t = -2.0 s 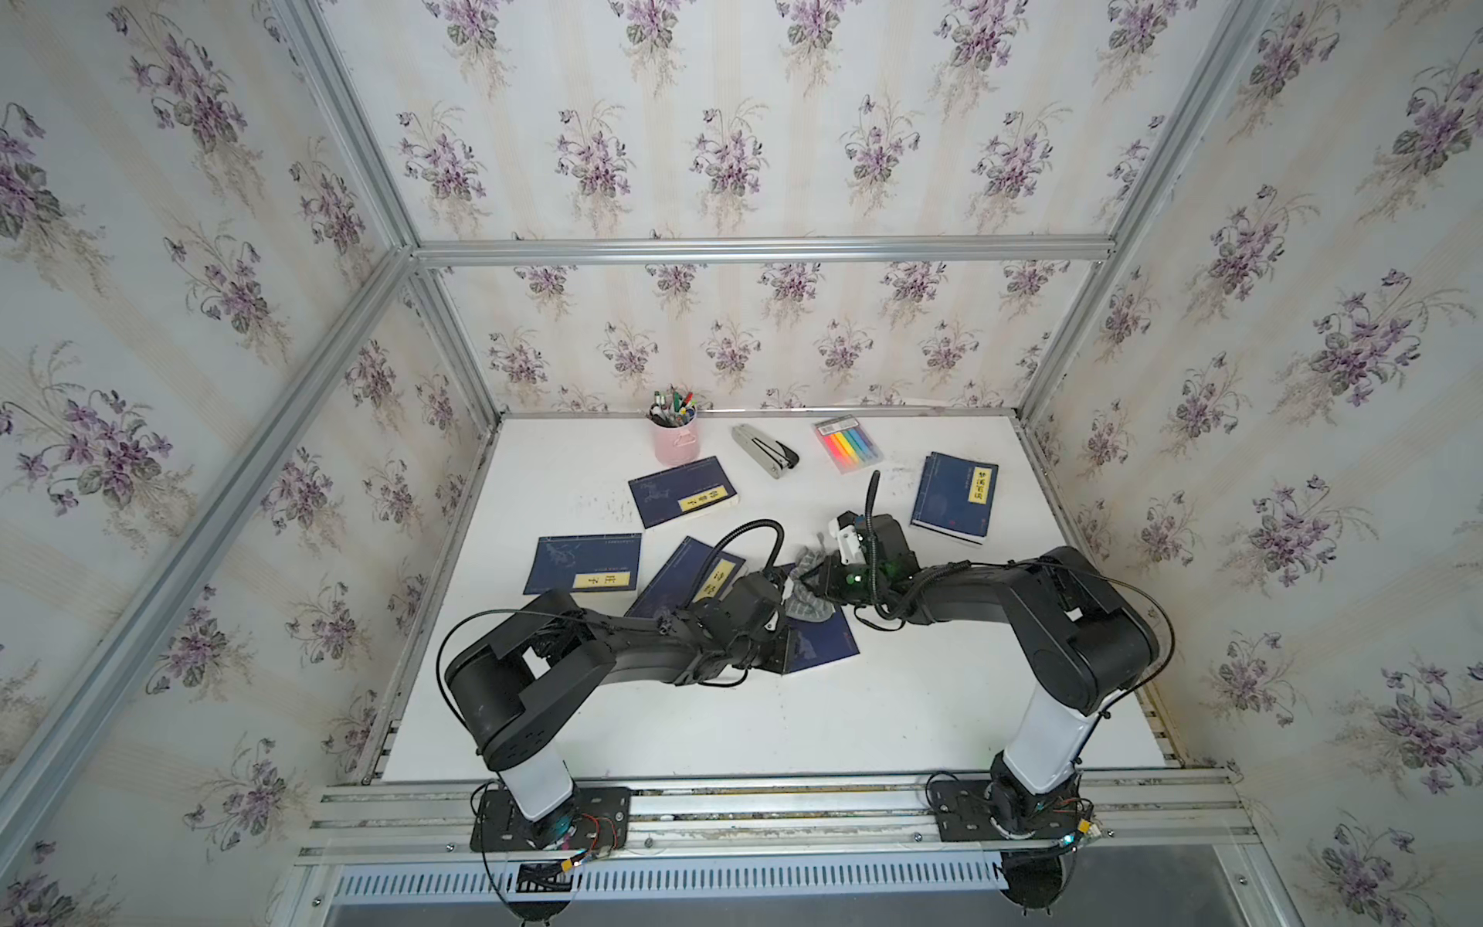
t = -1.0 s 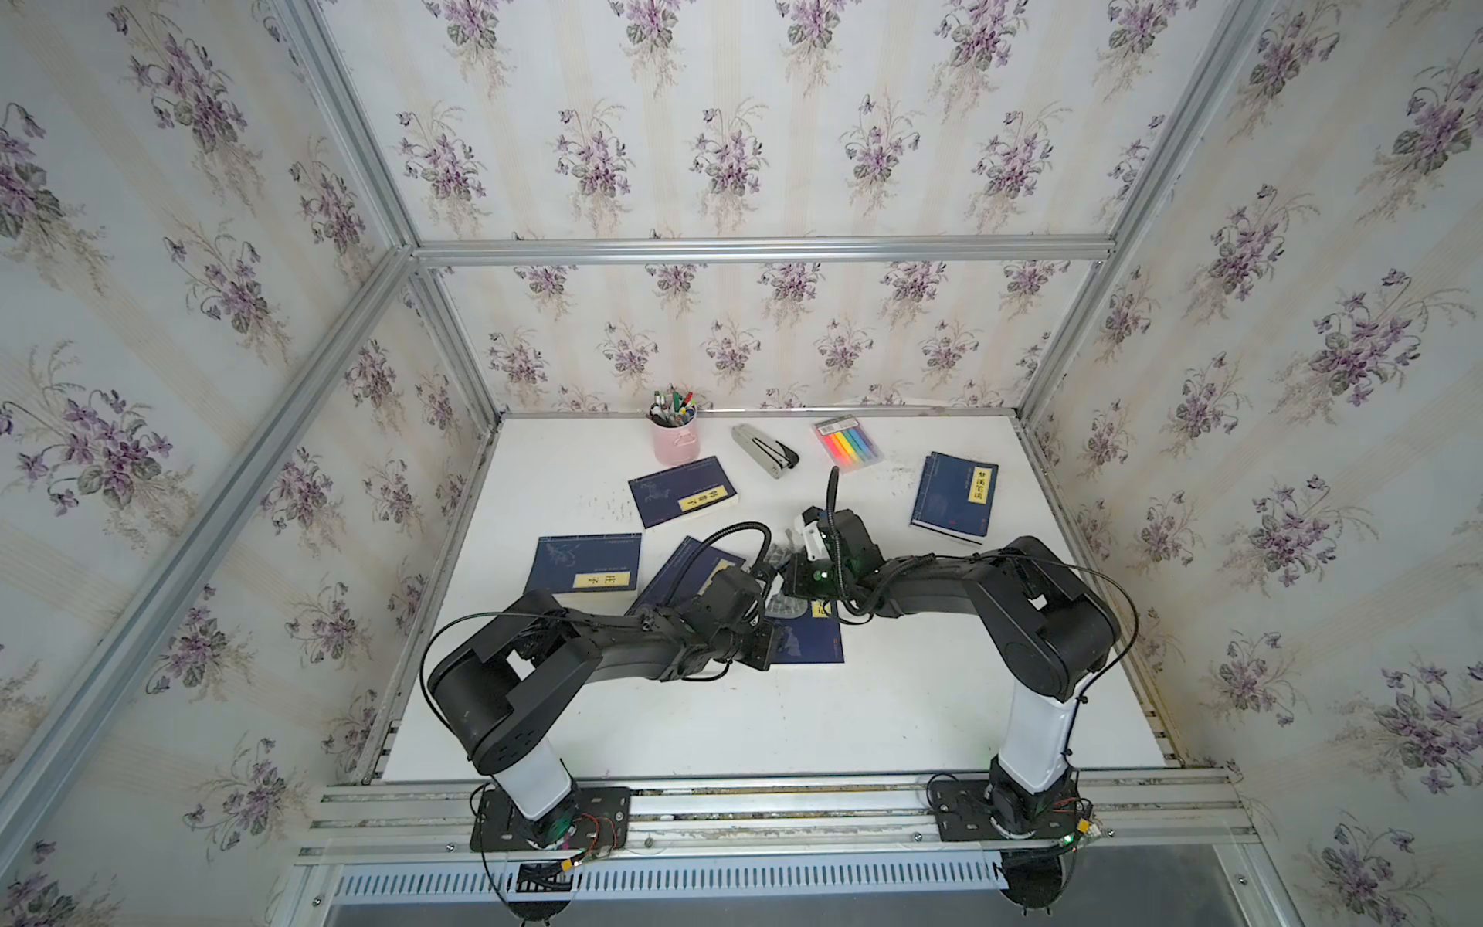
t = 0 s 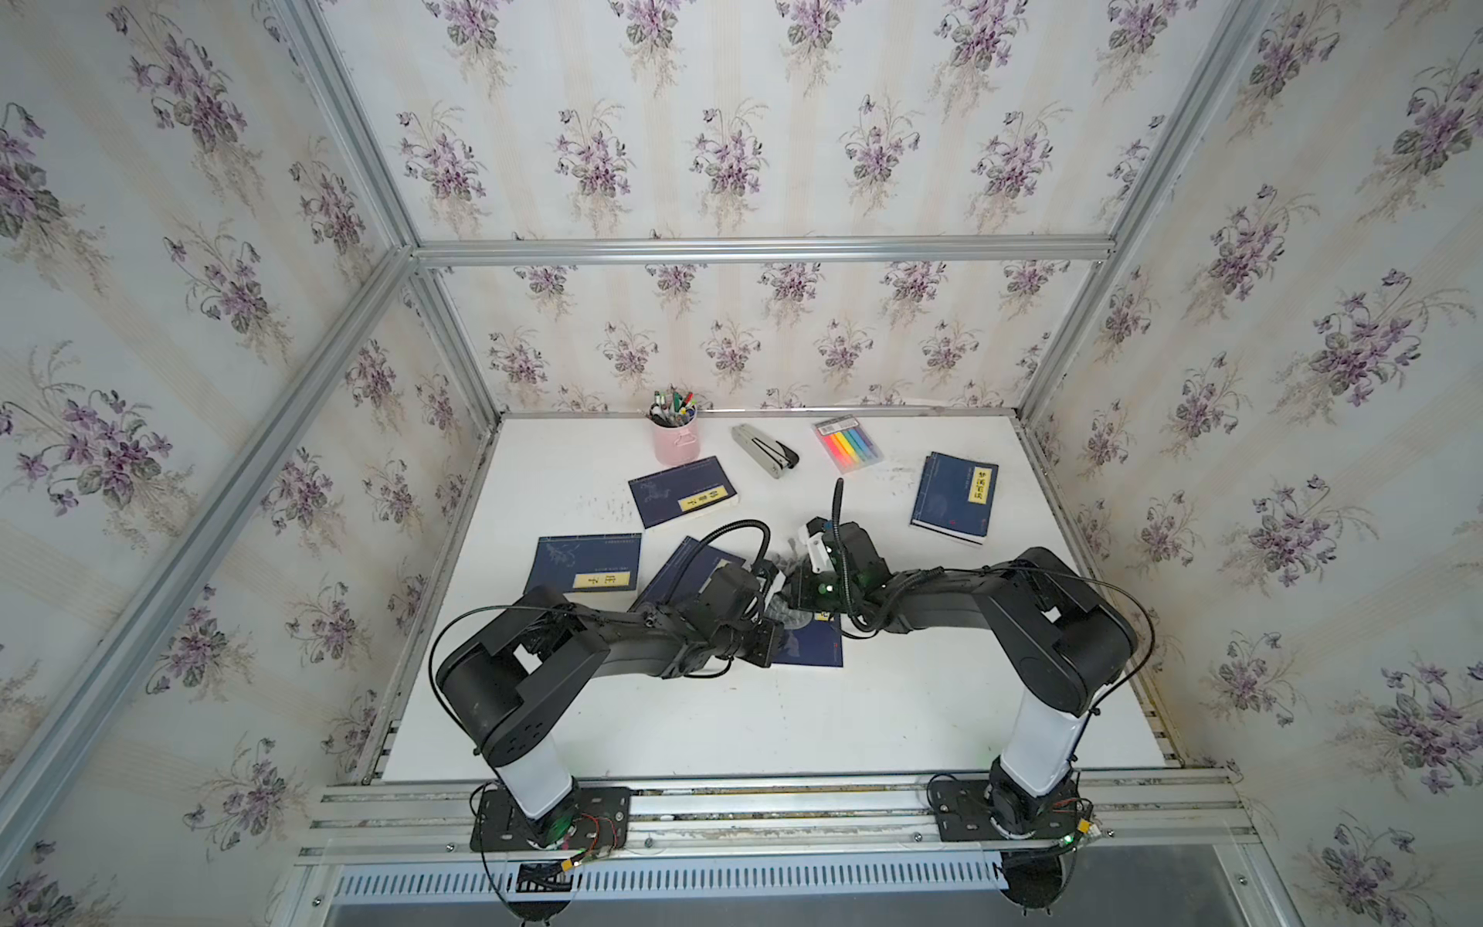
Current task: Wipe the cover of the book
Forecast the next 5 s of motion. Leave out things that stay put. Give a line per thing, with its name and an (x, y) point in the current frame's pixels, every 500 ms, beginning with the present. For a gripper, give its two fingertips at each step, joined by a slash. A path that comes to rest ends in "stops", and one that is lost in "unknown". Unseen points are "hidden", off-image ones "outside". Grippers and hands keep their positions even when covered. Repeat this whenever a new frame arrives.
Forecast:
gray cloth: (795, 596) (825, 605) (838, 622) (893, 597) (911, 614) stops
blue book with yellow label: (804, 614) (806, 612) (806, 612) (802, 612) (795, 612) (795, 612) (794, 610) (791, 604) (791, 600) (797, 590) (801, 579)
robot's left gripper: (780, 646)/(780, 646) (785, 644)/(785, 644) (789, 640)/(789, 640) (788, 633)/(788, 633) (767, 622)/(773, 624) (738, 603)/(767, 611) (749, 609)/(778, 615) (757, 614)/(781, 616) (755, 614)/(776, 608) (771, 597)/(782, 593) (784, 581)/(797, 577)
robot's right gripper: (779, 591)/(781, 591) (815, 604)/(817, 604) (822, 620)/(823, 620) (892, 585)/(895, 585) (898, 601)/(926, 608) (866, 576)/(900, 580) (822, 622)/(847, 626) (813, 611)/(827, 614) stops

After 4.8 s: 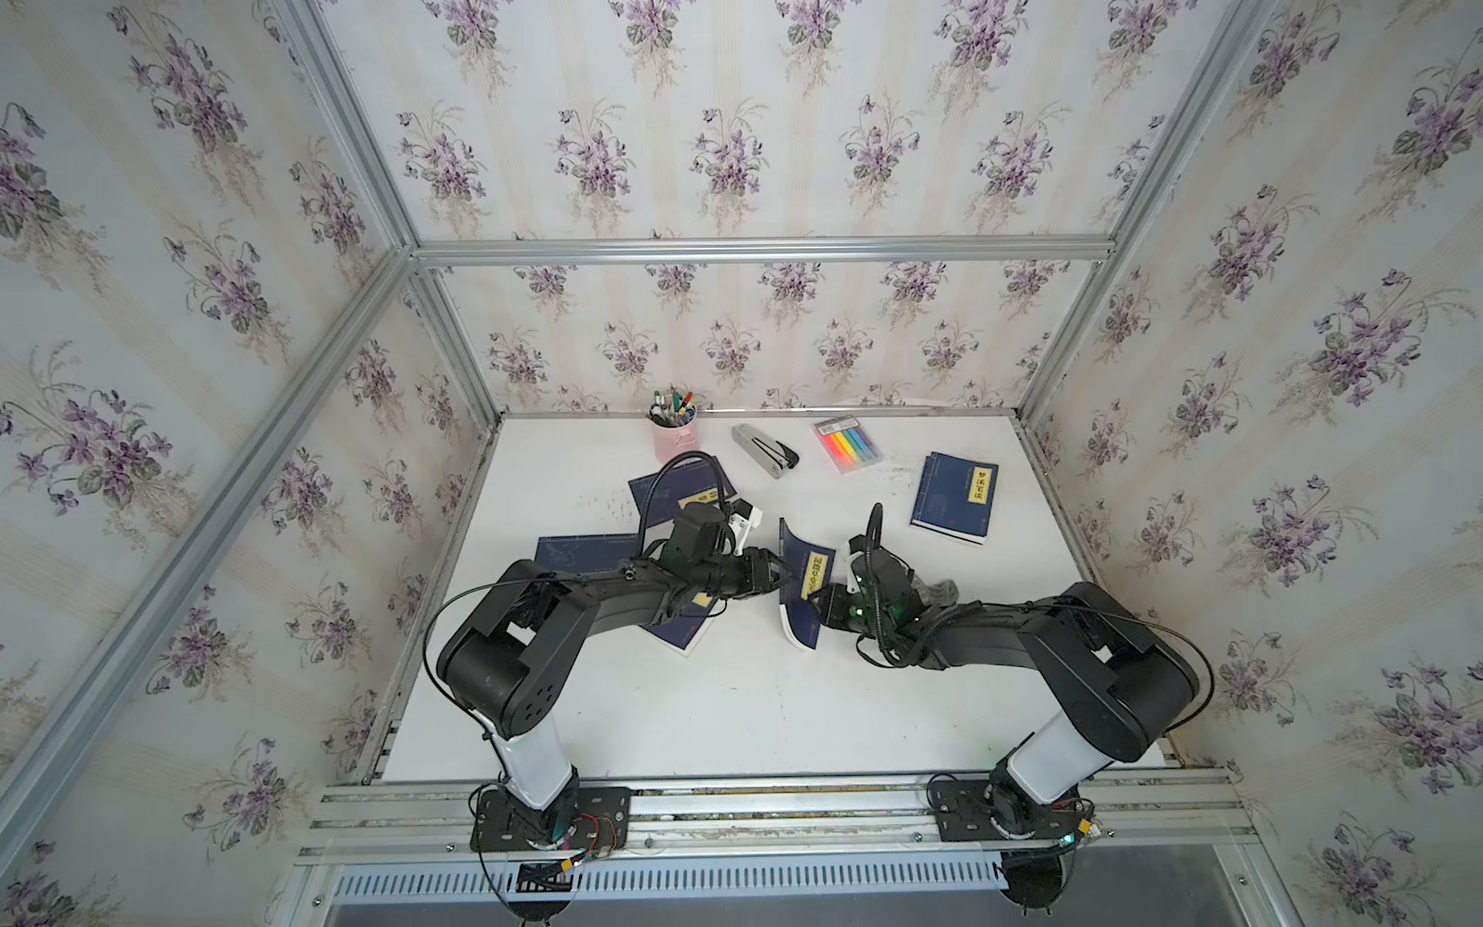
blue book with yellow label: (804, 582) (796, 574) (793, 563) (807, 540) (811, 531) (811, 526) (824, 514) (892, 485) (946, 464) (952, 478) (957, 491)
robot's left gripper: (785, 579)/(798, 575) (781, 583)/(783, 582) (782, 560)/(783, 560) (796, 541)/(797, 540) (797, 534)/(798, 533) (797, 534)/(797, 533) (790, 539)/(802, 530) (736, 545)/(769, 546) (710, 564)/(746, 565) stops
robot's right gripper: (811, 607)/(823, 610) (803, 606)/(822, 610) (815, 595)/(846, 602) (816, 567)/(840, 573) (822, 558)/(840, 562) (822, 540)/(830, 543) (834, 519)/(836, 520) (920, 464)/(923, 465) (971, 470)/(974, 472) (981, 498)/(984, 499) (984, 504)/(987, 506)

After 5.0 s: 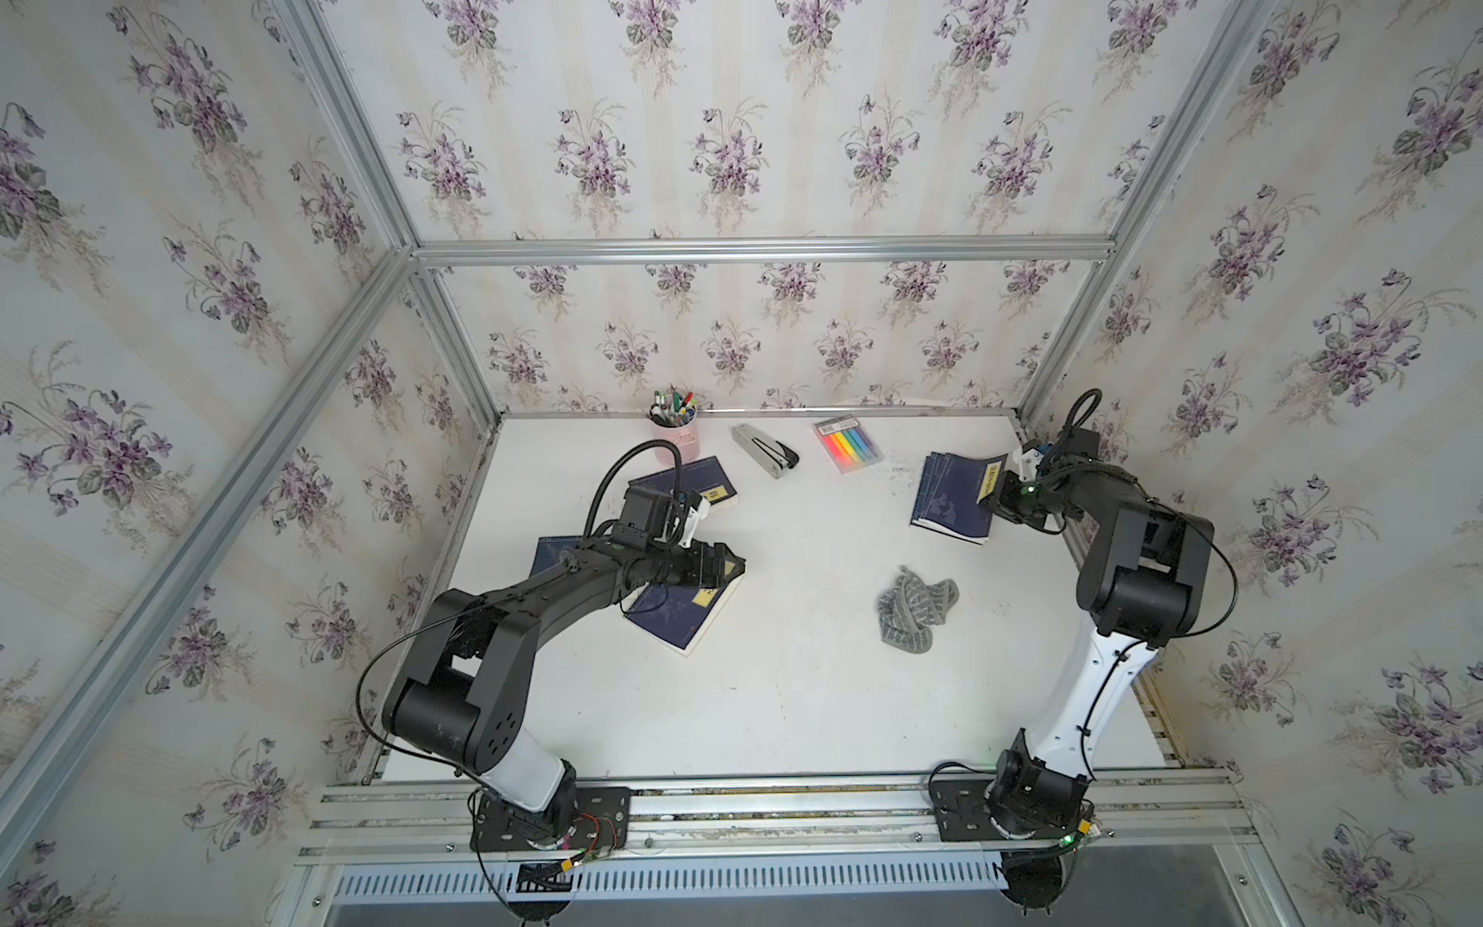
blue book with yellow label: (686, 591) (686, 591) (686, 591) (686, 591) (686, 591) (686, 591) (686, 591) (688, 592) (702, 603) (757, 638) (798, 655)
robot's left gripper: (707, 568)/(743, 568) (705, 569)/(741, 568) (705, 569)/(741, 568) (705, 571)/(741, 569) (705, 572)/(741, 569) (694, 564)/(733, 563) (648, 560)/(696, 561) (653, 578)/(699, 578) (677, 579)/(717, 579) (720, 627)/(758, 629) (763, 642)/(795, 643)
robot's right gripper: (984, 504)/(987, 506) (985, 502)/(988, 504) (980, 503)/(983, 504) (976, 500)/(979, 501) (979, 501)/(993, 506) (982, 505)/(1005, 513) (915, 514)/(944, 517) (891, 570)/(925, 575) (896, 591)/(935, 598) (896, 612)/(937, 623) (904, 604)/(907, 605)

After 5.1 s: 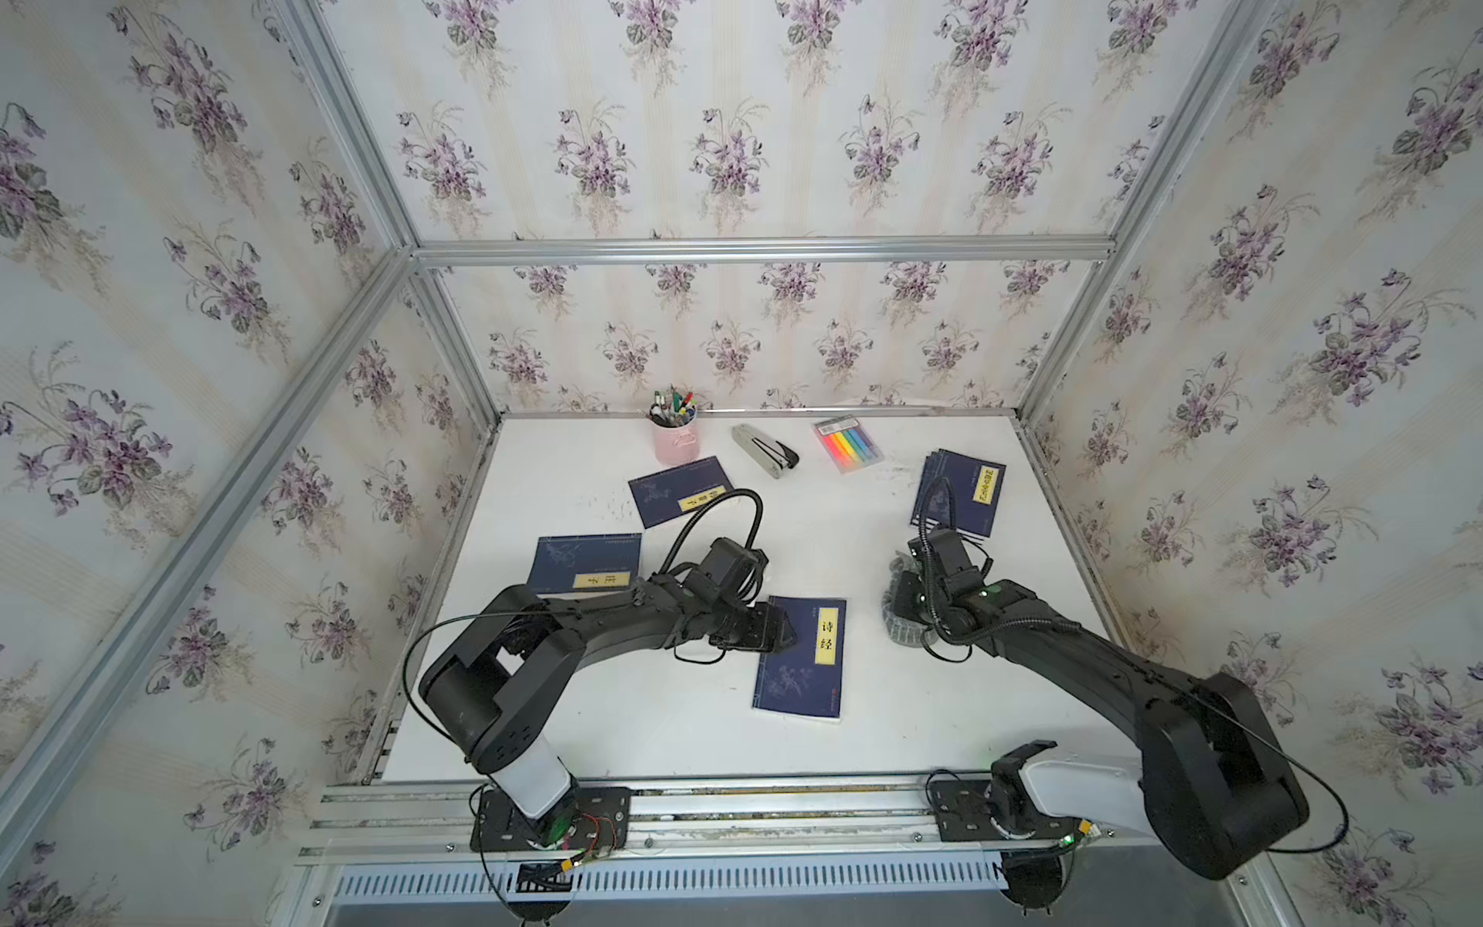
gray cloth: (913, 600) (922, 593) (925, 596) (936, 598) (896, 611) (864, 633) (837, 660) (809, 668) (809, 667) (830, 658) (815, 639)
blue book with yellow label: (799, 656) (799, 656) (802, 656) (797, 630) (797, 625) (798, 624) (799, 625) (798, 626) (797, 626) (793, 622) (790, 616)
robot's left gripper: (763, 638)/(795, 639) (785, 672)/(802, 685) (798, 728)/(815, 745) (825, 694)/(845, 710) (810, 620)/(820, 625) (791, 621)/(793, 621) (792, 621)/(792, 621) (792, 620)/(792, 620) (791, 618)/(791, 618) (773, 599)/(773, 599) (764, 570)/(764, 570)
robot's right gripper: (905, 595)/(908, 596) (917, 585)/(919, 586) (918, 587)/(921, 588) (932, 592)/(935, 592) (906, 591)/(909, 592) (824, 656)/(826, 655) (822, 657)/(824, 657) (769, 660)/(772, 660) (824, 651)/(826, 651) (809, 644)/(812, 644) (815, 629)/(818, 630)

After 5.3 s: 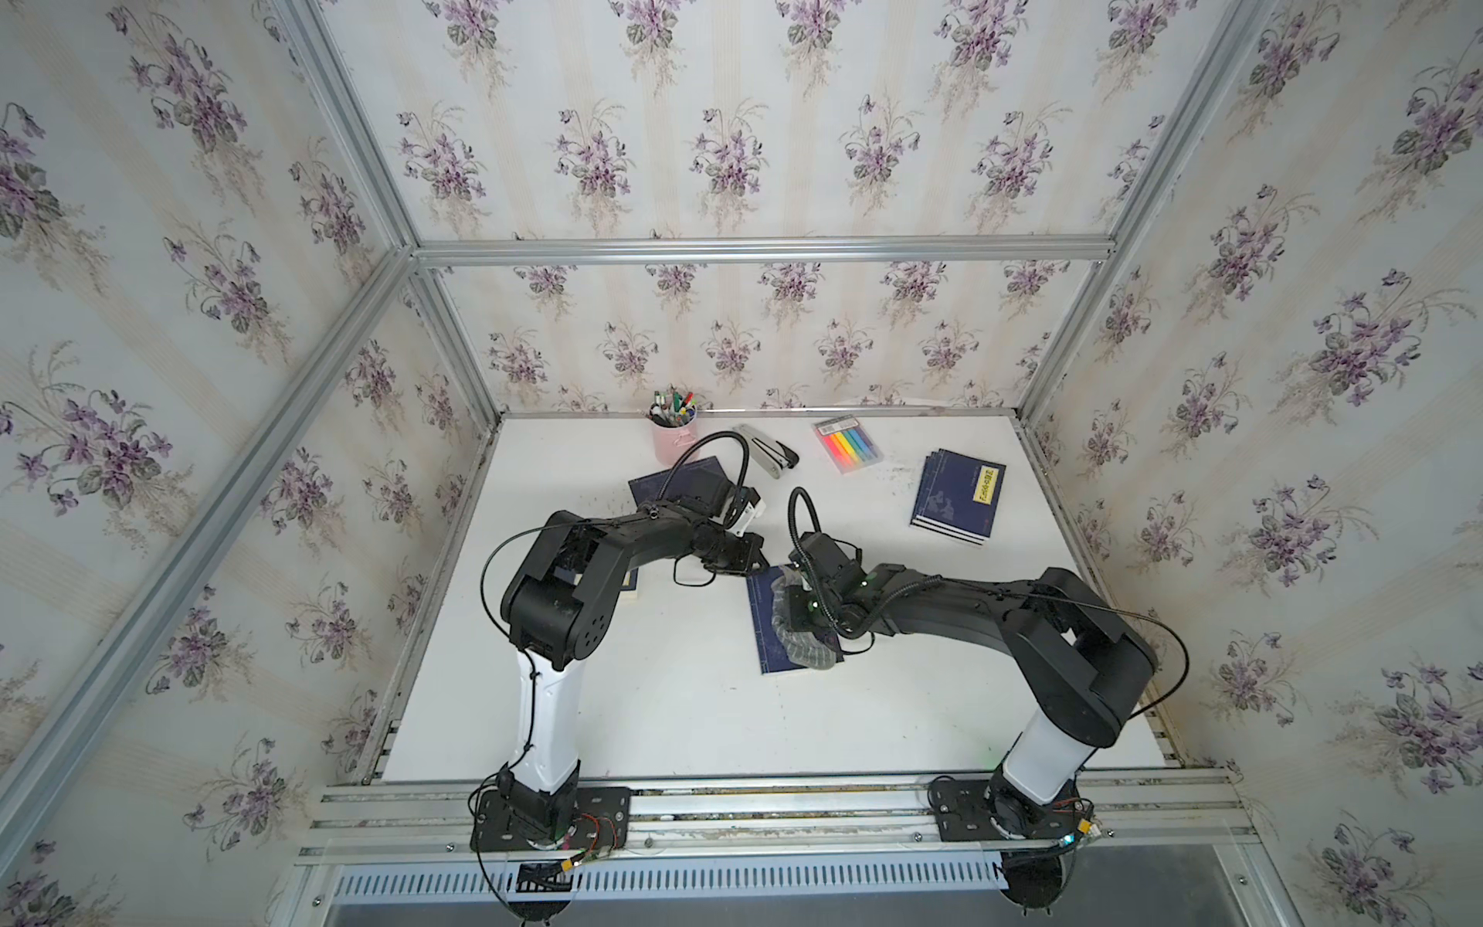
gray cloth: (804, 621) (786, 608) (791, 603) (795, 604) (806, 611) (813, 626) (892, 575) (898, 582) (905, 589) stops
robot's left gripper: (767, 572)/(767, 572) (769, 571)/(769, 571) (769, 572)/(769, 572) (769, 571)/(769, 571) (769, 571)/(769, 571) (769, 571)/(769, 571) (759, 569)/(760, 569) (727, 577)/(758, 581) (735, 617)/(765, 619) (751, 617)/(780, 615) (765, 612)/(787, 608)
robot's right gripper: (789, 613)/(792, 613) (797, 596)/(799, 596) (764, 593)/(766, 593) (798, 589)/(800, 590) (758, 607)/(761, 607) (811, 615)/(813, 615) (888, 561)/(890, 561) (895, 549)/(944, 563) (836, 594)/(861, 596) (823, 611)/(839, 611) (816, 614)/(825, 615)

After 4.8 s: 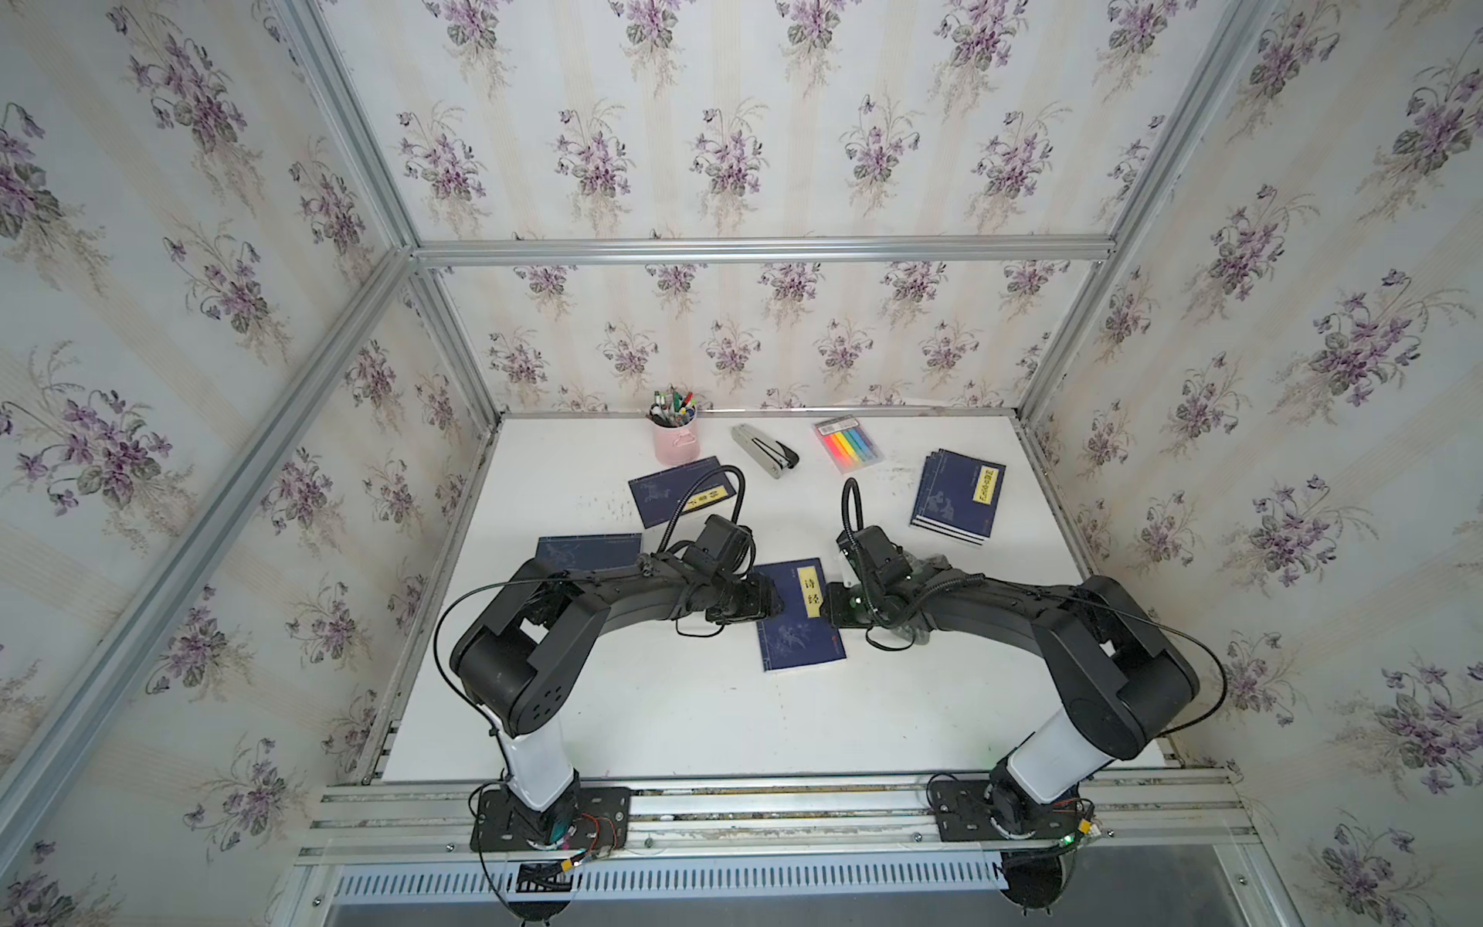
blue book with yellow label: (797, 614) (790, 600) (781, 572) (802, 561) (809, 558) (820, 547) (846, 503) (927, 462) (950, 471) (959, 491) (959, 487)
robot's left gripper: (758, 613)/(785, 610) (778, 605)/(788, 602) (776, 576)/(778, 575) (798, 564)/(800, 564) (806, 561)/(807, 560) (807, 554)/(808, 553) (785, 539)/(810, 540) (715, 554)/(753, 562) (701, 555)/(742, 562) stops
robot's right gripper: (821, 615)/(831, 615) (809, 611)/(821, 611) (803, 603)/(838, 605) (803, 577)/(834, 576) (818, 568)/(836, 565) (833, 557)/(835, 557) (864, 505)/(866, 505) (944, 452)/(947, 453) (984, 474)/(987, 476) (989, 496)/(991, 498) (988, 496)/(991, 497)

